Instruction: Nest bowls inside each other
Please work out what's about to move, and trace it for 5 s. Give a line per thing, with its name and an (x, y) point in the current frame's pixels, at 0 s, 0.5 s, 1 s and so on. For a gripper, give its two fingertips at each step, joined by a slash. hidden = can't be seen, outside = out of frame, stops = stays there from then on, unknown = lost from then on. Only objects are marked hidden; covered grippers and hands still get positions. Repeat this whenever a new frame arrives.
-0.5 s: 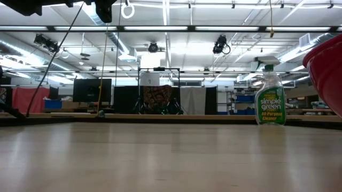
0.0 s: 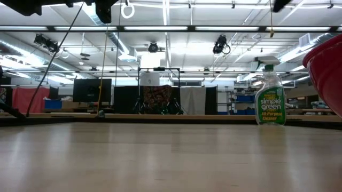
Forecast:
robot's left gripper: outside outside outside outside (97, 3)/outside (93, 15)/(86, 6) (95, 22)/(88, 14) (94, 22)/(87, 13) (93, 29)/(86, 20) stops
robot's right gripper: outside/(279, 13) (244, 18)/(245, 28) (213, 33)/(216, 37) (245, 25)/(246, 32) (265, 30)/(265, 38) (268, 45)/(267, 53) (274, 40)/(272, 48) (275, 51)/(272, 59) (277, 48)/(274, 55) (273, 51)/(272, 57) (274, 49)/(272, 55)

